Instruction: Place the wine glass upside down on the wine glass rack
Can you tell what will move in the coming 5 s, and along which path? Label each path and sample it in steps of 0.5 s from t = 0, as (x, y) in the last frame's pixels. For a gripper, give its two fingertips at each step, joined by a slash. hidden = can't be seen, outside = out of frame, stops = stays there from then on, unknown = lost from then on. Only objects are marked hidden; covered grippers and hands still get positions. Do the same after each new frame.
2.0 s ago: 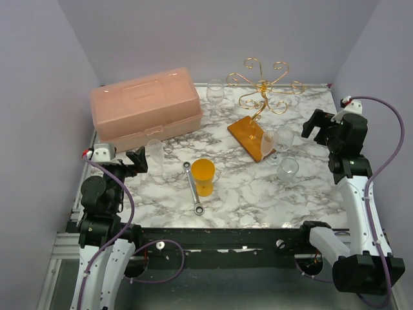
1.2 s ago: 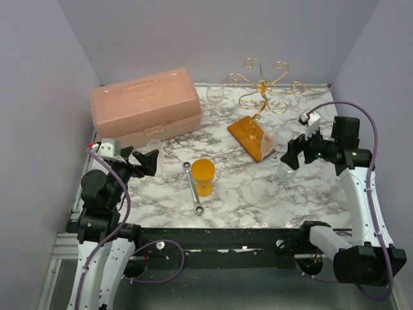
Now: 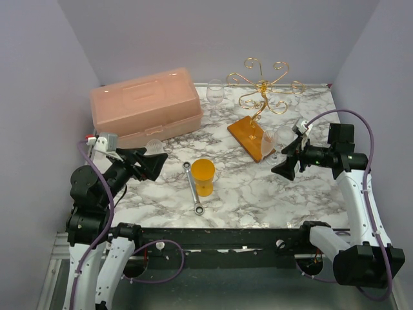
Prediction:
clear ribbed champagne flute: (157, 158) (157, 158) (157, 158) (157, 158) (157, 158) (157, 158) (157, 158) hidden (164, 138) (185, 142) (201, 152)
robot's left gripper: (147, 148)/(167, 153) (148, 151)/(168, 155) (151, 152)/(170, 154) (155, 151)/(176, 155) (159, 141)/(167, 142) (162, 144)/(165, 145) (162, 147)/(162, 147) (157, 141)/(157, 141) (160, 137)/(160, 137) (178, 143)/(178, 143) (188, 150)/(188, 150)

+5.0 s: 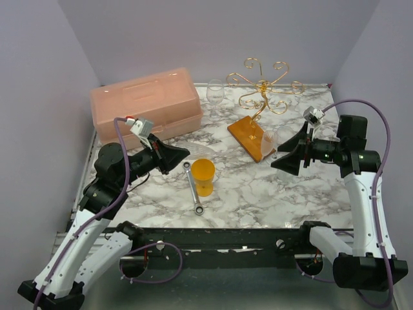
clear ribbed champagne flute: (201, 152) (216, 155) (228, 152) (237, 150) (240, 151) (242, 153) (244, 158) (254, 161) (263, 154) (240, 146) (219, 134)
robot's left gripper: (189, 150)/(189, 150) (202, 154)/(202, 154) (217, 152)/(217, 152) (226, 149)/(227, 149) (230, 150)/(230, 150) (227, 149)/(232, 152) (200, 153)/(215, 164) (172, 157)/(190, 171) (158, 144)/(180, 152) (157, 135)/(179, 142) (147, 136)/(171, 143)
robot's right gripper: (272, 163)/(278, 148) (270, 157)/(277, 148) (271, 153)/(278, 148) (272, 151)/(277, 149) (273, 148)/(274, 148) (274, 147)/(274, 147) (279, 141)/(279, 141) (287, 135)/(287, 134) (292, 117)/(292, 116) (267, 108)/(267, 107) (233, 94)/(233, 93)

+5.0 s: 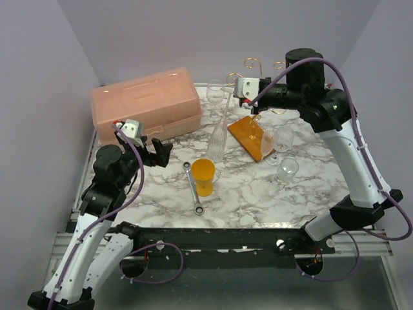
clear ribbed champagne flute: (219, 134) (221, 116) (221, 118) (225, 115) (230, 112) (231, 109) (228, 106) (223, 106) (223, 108) (227, 110) (229, 107)
robot's left gripper: (147, 136)/(171, 143) (137, 136)/(162, 141) stops
robot's right gripper: (233, 94)/(233, 93) (234, 80)/(234, 79) (230, 82)/(230, 82) (234, 83)/(234, 82) (241, 80)/(241, 79) (243, 76)/(243, 75) (237, 74)/(238, 74) (230, 74)/(231, 73) (229, 79)/(229, 77) (232, 86)/(232, 83) (233, 92)/(233, 86)

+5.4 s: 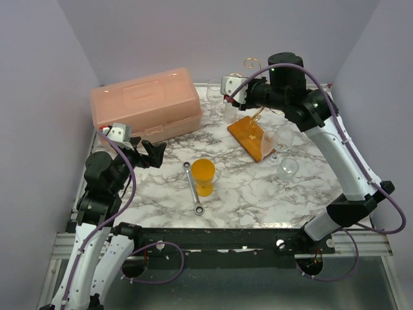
robot's left gripper: (142, 137)/(165, 142) (153, 138)/(174, 144) (162, 143)/(181, 148) (163, 152)/(180, 158) (164, 161)/(180, 165) (165, 163)/(179, 166) (166, 164)/(181, 168) (169, 160)/(184, 163) (174, 160)/(190, 163) (179, 161)/(197, 165) (180, 164)/(198, 170)
robot's right gripper: (234, 94)/(235, 86) (254, 98)/(257, 90) (287, 109)/(293, 102) (301, 132)/(308, 125) (280, 159)/(283, 151) (273, 172)/(276, 164) (268, 181)/(271, 172) (270, 179)/(274, 170) (270, 173)/(274, 166) stops

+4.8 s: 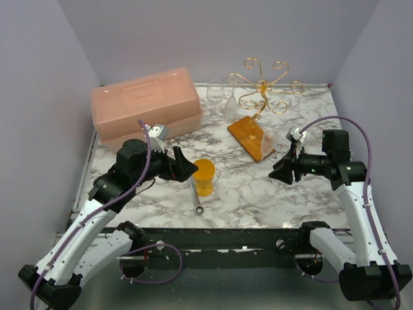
orange plastic wine glass: (203, 176) (203, 176) (203, 176) (203, 176) (204, 177) (205, 179) (211, 181) (218, 182) (222, 183) (227, 184) (231, 183)
robot's left gripper: (179, 162)/(198, 167) (180, 166)/(199, 172) (183, 165)/(203, 171) (189, 165)/(202, 168) (193, 169)/(196, 170) (194, 169)/(194, 169) (194, 175)/(194, 175) (199, 173)/(199, 173) (201, 173)/(201, 173) (206, 176)/(207, 176) (209, 175)/(209, 175)

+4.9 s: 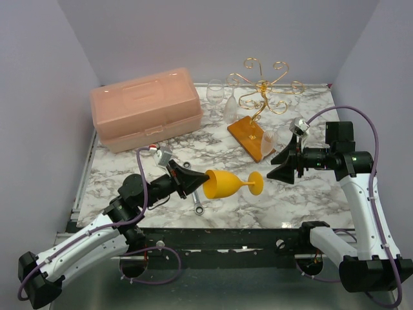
orange plastic wine glass: (230, 184) (232, 180) (234, 179) (235, 177) (236, 173) (238, 167) (240, 169) (242, 173) (247, 178) (257, 182) (268, 184)
robot's left gripper: (208, 175)/(208, 175) (209, 172)/(209, 172) (211, 171)/(211, 172) (211, 170)/(211, 170) (212, 168)/(212, 168) (215, 163)/(215, 163) (217, 164)/(218, 165) (200, 162)/(213, 171) (182, 164)/(200, 175) (162, 149)/(185, 156) (149, 143)/(175, 150)
robot's right gripper: (267, 174)/(271, 161) (267, 171)/(271, 159) (266, 169)/(270, 158) (265, 167)/(269, 157) (263, 163)/(266, 156) (262, 159)/(264, 157) (263, 157)/(264, 157) (265, 158)/(265, 158) (269, 156)/(269, 156) (277, 157)/(277, 156) (283, 152)/(283, 152)

